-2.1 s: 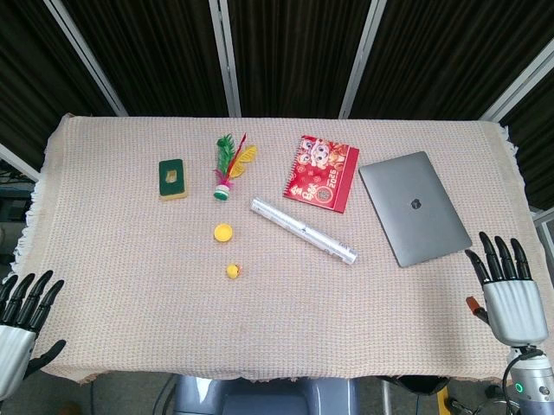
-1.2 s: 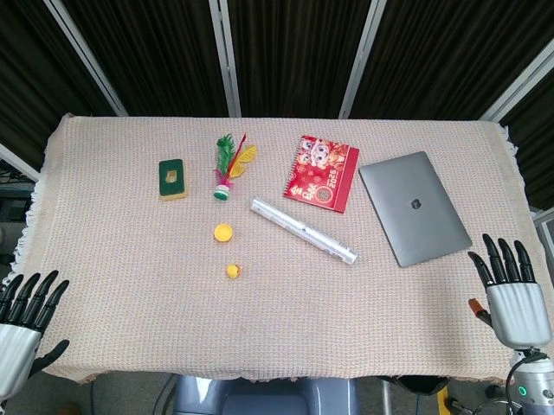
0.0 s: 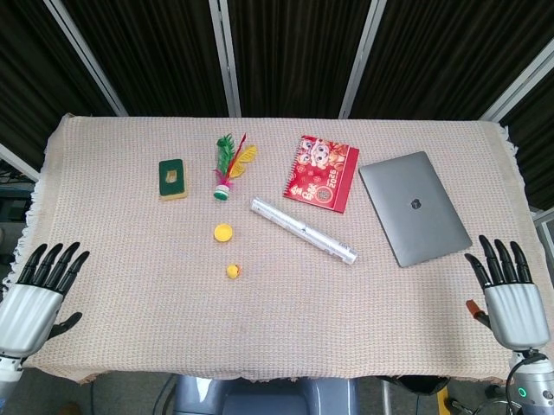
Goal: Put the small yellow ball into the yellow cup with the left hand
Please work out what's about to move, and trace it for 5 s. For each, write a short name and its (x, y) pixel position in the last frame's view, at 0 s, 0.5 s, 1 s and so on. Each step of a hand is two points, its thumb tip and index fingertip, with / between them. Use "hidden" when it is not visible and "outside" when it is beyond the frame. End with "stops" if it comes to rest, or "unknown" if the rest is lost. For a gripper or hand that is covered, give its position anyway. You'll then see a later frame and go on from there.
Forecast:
left hand: (80, 314)/(88, 252) (112, 292)/(118, 232) (145, 282)/(153, 234) (170, 277)/(177, 246) (186, 278)/(195, 251) (202, 280)/(210, 253) (212, 280)/(221, 257) (221, 282)/(230, 259) (225, 282)/(233, 260) (226, 279)/(234, 259) (231, 282)/(239, 262)

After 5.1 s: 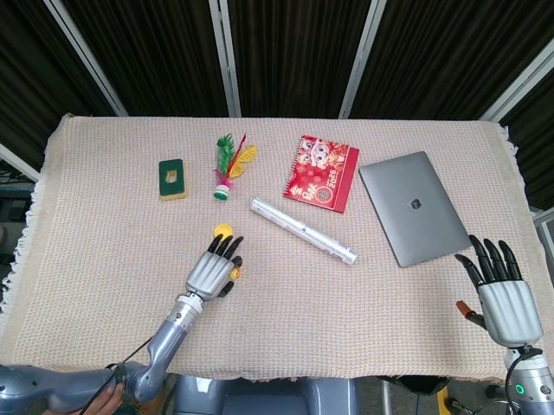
small yellow ball: (234, 272) (229, 271) (211, 257) (191, 242) (180, 236) (184, 233) (197, 233) (202, 233) (209, 233) (215, 233) (216, 233)
left hand: (232, 283)/(240, 263) (228, 280)/(235, 261) (210, 266)/(216, 247) (191, 251)/(196, 232) (180, 246)/(184, 226) (185, 243)/(189, 224) (197, 242)/(201, 223) (203, 242)/(207, 224) (209, 242)/(213, 224) (214, 241)/(218, 223) (216, 240)/(221, 222)

